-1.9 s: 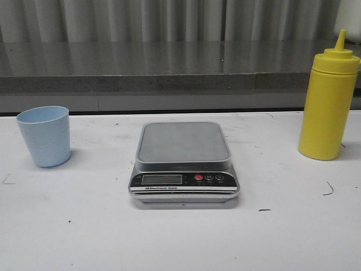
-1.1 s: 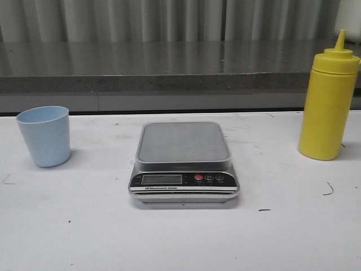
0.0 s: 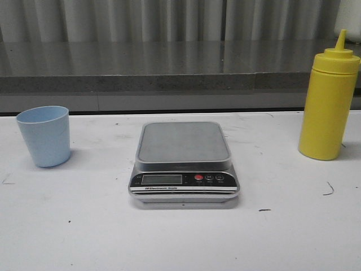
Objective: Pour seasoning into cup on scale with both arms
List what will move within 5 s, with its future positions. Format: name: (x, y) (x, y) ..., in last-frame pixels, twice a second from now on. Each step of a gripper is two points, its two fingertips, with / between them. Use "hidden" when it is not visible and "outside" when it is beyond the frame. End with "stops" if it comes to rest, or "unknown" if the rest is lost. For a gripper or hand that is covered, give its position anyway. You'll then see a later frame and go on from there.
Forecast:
light blue plastic cup: (45, 135) (45, 135) (45, 135) (45, 135) (45, 135) (45, 134) (60, 117) (124, 70) (165, 100) (181, 112) (179, 113)
robot's left gripper: outside outside outside outside outside/(21, 111) (17, 122)/(32, 122) (23, 108)/(24, 108) (110, 52)/(112, 52) (156, 93)/(157, 93) (155, 97)/(157, 97) (146, 96)/(165, 99)

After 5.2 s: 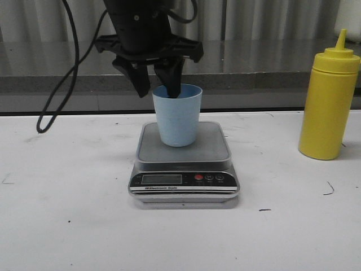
yellow squeeze bottle: (328, 102) (328, 102) (328, 102) (328, 102) (328, 102) (328, 102) (328, 102) (328, 101) (328, 101) (326, 86) (317, 58)
robot's left gripper: (144, 90)/(166, 93) outside outside outside stops
robot's right gripper: outside outside outside outside outside outside outside (328, 111)/outside (309, 103)/(345, 106) (303, 109)/(332, 111) (304, 70)/(332, 60)

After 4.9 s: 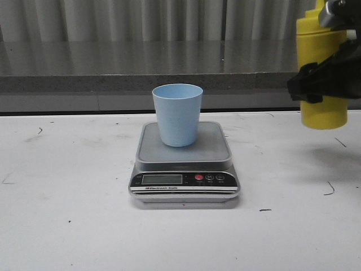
yellow squeeze bottle: (322, 68) (301, 25) (269, 48) (270, 52) (270, 51) (285, 18) (355, 0) (355, 43) (342, 63) (330, 83) (328, 93)
robot's right gripper: (299, 81)/(328, 76) (293, 49)/(309, 22) (278, 67)/(273, 36) (281, 68)/(271, 39) (281, 65)/(271, 36) (265, 53)/(271, 21) (331, 3)/outside (336, 66)/outside (312, 85)/(339, 83) (304, 92)/(329, 91) (298, 111)/(322, 109)

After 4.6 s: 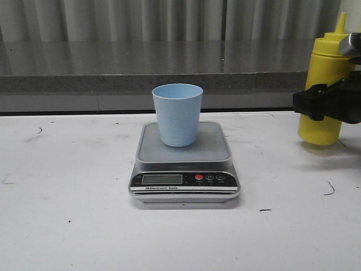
yellow squeeze bottle: (327, 87) (329, 94) (330, 101) stops
robot's right gripper: (303, 96)/(328, 95) (297, 114)/(323, 112) (313, 112)/(345, 110) (329, 77)/outside (316, 64)/(353, 71) (341, 41)/outside (356, 58)/outside outside outside stops

